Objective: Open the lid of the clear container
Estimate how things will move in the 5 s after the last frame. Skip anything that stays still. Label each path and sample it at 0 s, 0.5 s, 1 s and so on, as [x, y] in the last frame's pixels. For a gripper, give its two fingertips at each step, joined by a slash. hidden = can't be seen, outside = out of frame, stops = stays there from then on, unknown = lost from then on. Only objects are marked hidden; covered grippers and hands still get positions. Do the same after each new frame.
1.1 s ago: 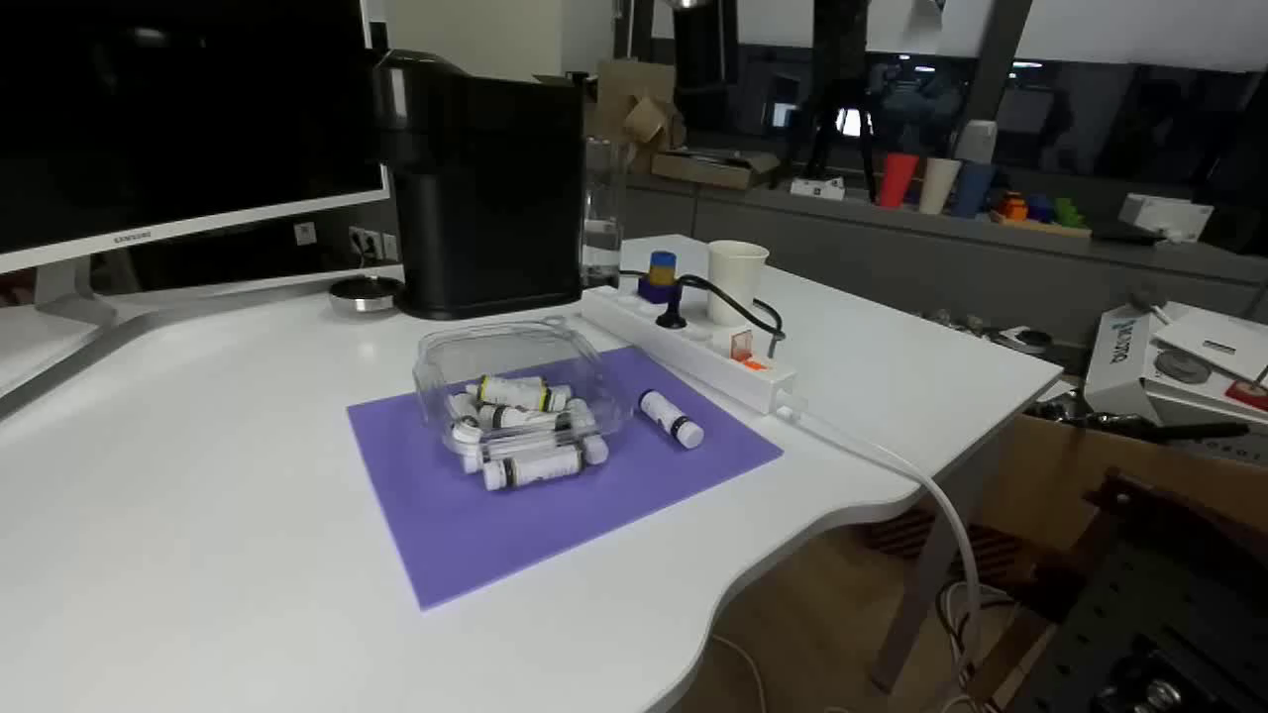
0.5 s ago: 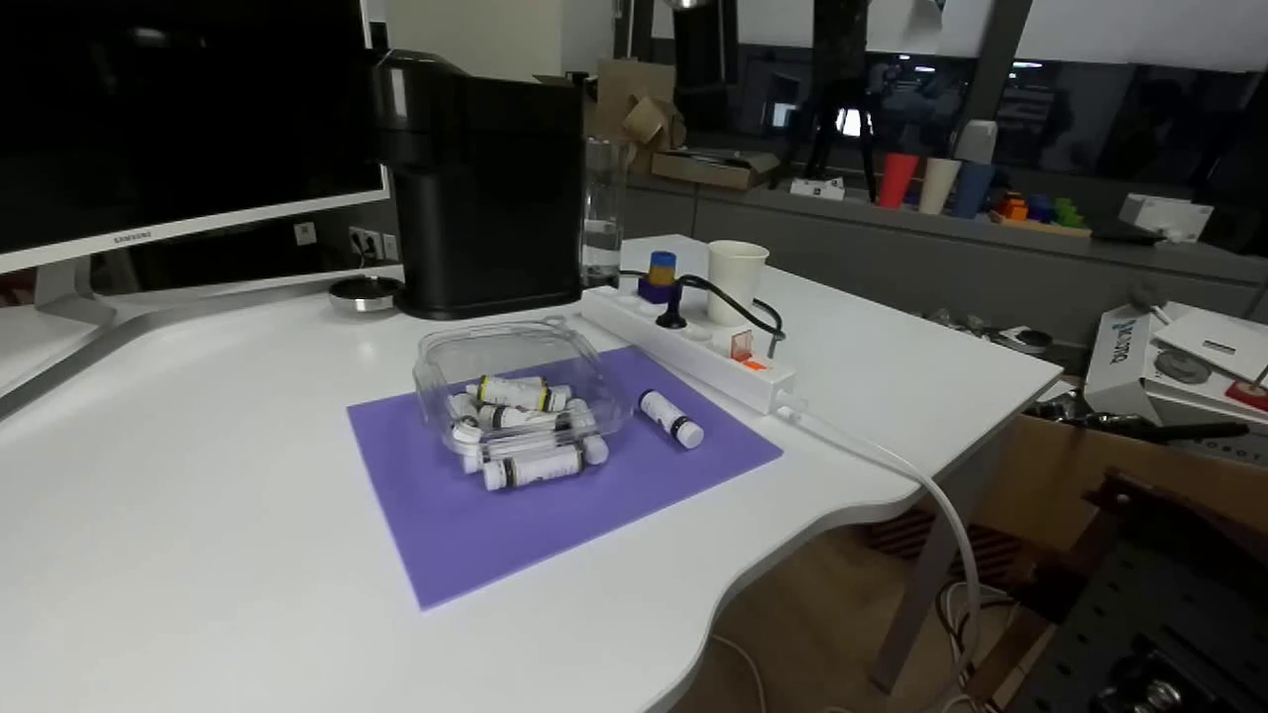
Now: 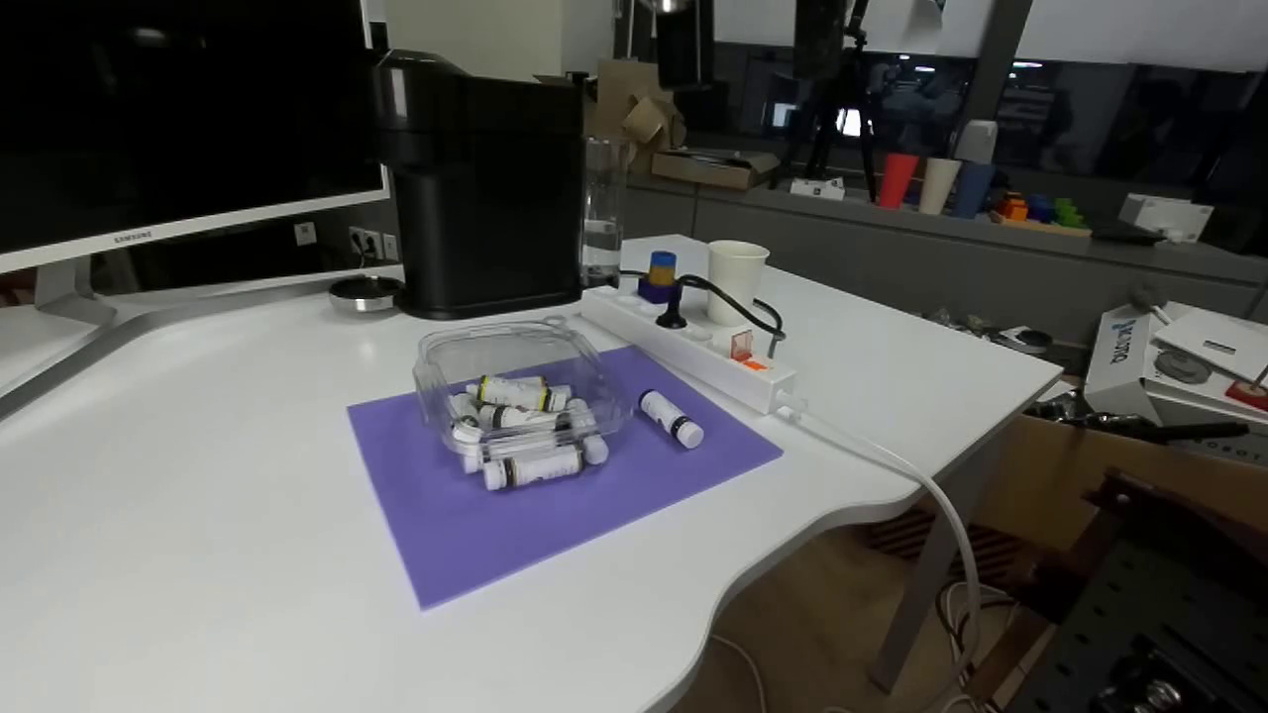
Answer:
black robot gripper: [688, 87]/[818, 79] [654, 125]/[756, 117] [620, 162]/[693, 155] [612, 175]/[682, 165] [603, 220]/[662, 205] [575, 264]/[618, 252] [554, 304]/[588, 295] [548, 314]/[580, 310] [545, 320]/[575, 321] stops

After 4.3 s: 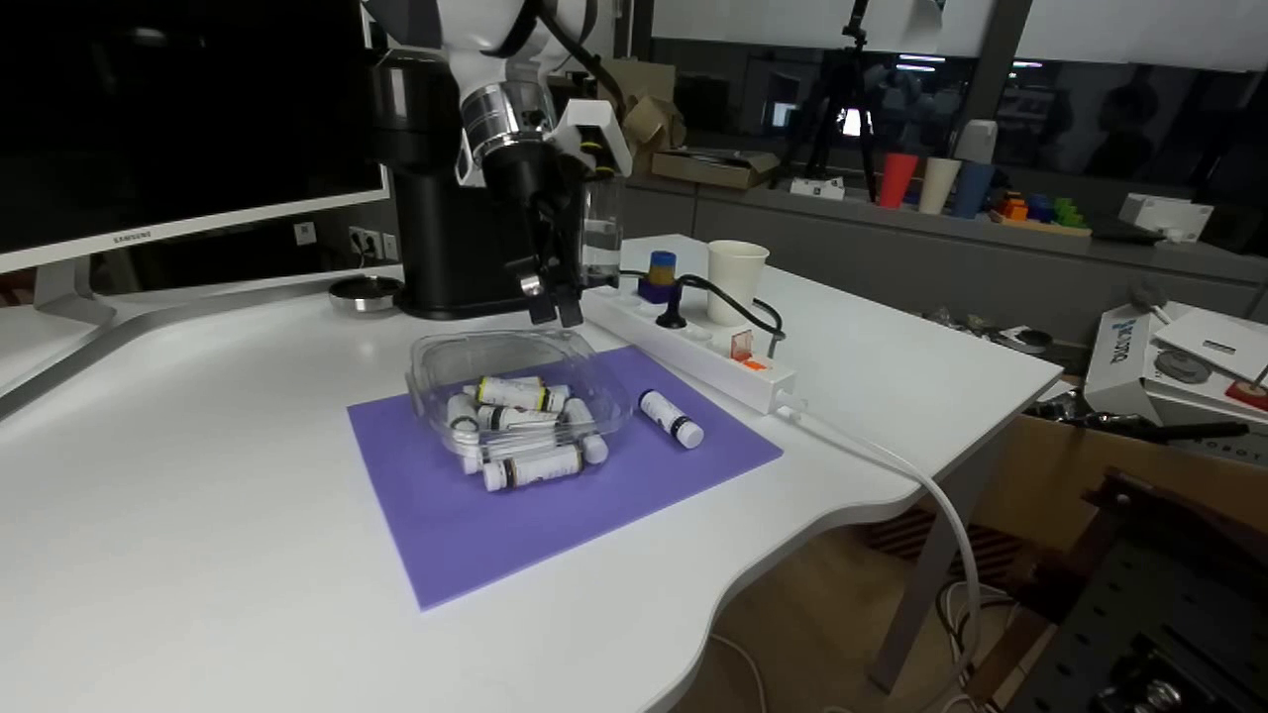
clear plastic container lid: [513, 374] [514, 373] [515, 371] [514, 371] [509, 371] [503, 364] [499, 358] [487, 342] [414, 327] [353, 366] [291, 406]
black robot gripper: [543, 323]/[573, 327] [539, 324]/[570, 324] [534, 324]/[567, 321] [529, 325]/[563, 320] [524, 328]/[559, 326] [516, 327]/[551, 333] [493, 317]/[529, 331] [446, 271]/[484, 279] [382, 234]/[460, 246] [334, 212]/[420, 224] [286, 191]/[380, 202]

